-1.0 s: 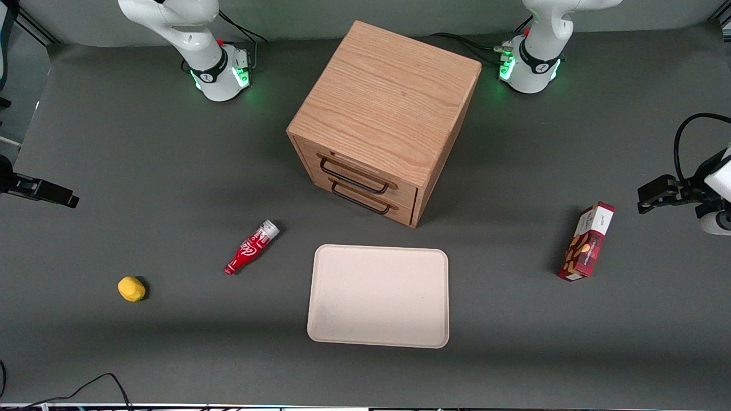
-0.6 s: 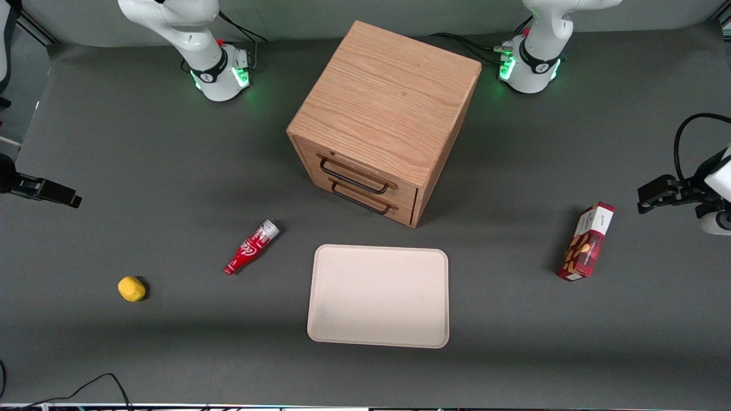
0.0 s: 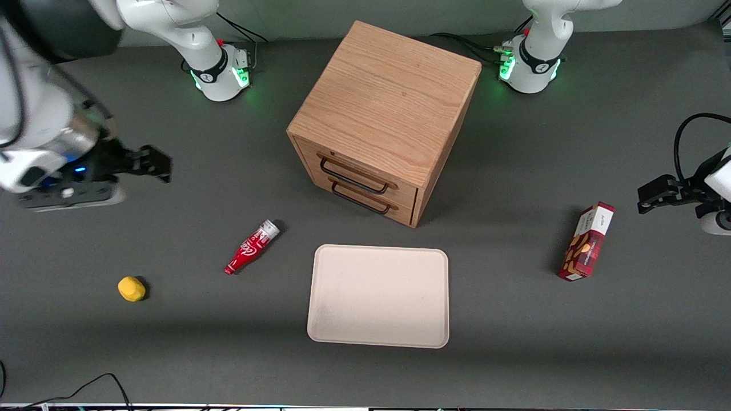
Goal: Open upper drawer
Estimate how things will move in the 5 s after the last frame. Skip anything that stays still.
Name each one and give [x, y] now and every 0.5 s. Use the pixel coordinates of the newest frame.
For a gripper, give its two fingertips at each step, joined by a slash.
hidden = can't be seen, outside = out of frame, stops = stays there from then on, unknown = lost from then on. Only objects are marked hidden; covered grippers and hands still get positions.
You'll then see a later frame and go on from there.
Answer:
wooden upper drawer with black handle: [378, 129] [378, 129] [378, 129] [378, 129] [378, 129] [378, 129] [378, 129] [378, 129] [373, 139] [355, 173] [339, 206]
gripper: [119, 184]/[167, 179] [209, 157]/[252, 138] [257, 163]/[291, 134] [297, 185]/[320, 149] [318, 196]/[334, 159] [324, 200]/[339, 164] [334, 205]/[348, 170] [337, 214]/[352, 180] [329, 228]/[346, 195] [299, 263]/[320, 229] [266, 292]/[290, 258]

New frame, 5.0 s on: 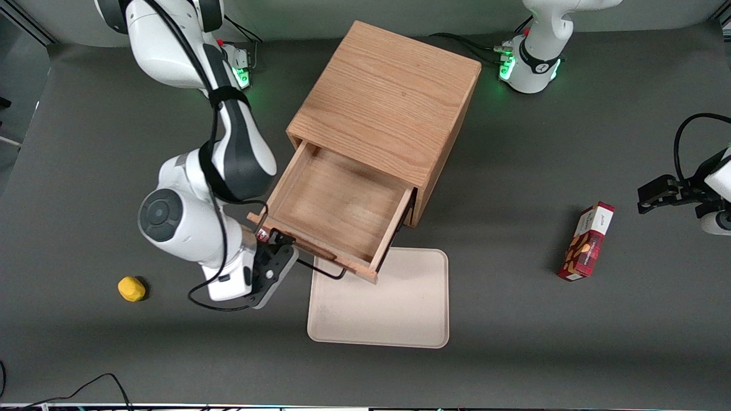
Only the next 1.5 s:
wooden upper drawer with black handle: [339, 204] [329, 223] stops
gripper: [269, 290]/[292, 257] [231, 315]/[258, 282] [209, 316]/[241, 283] [135, 268]/[183, 247]

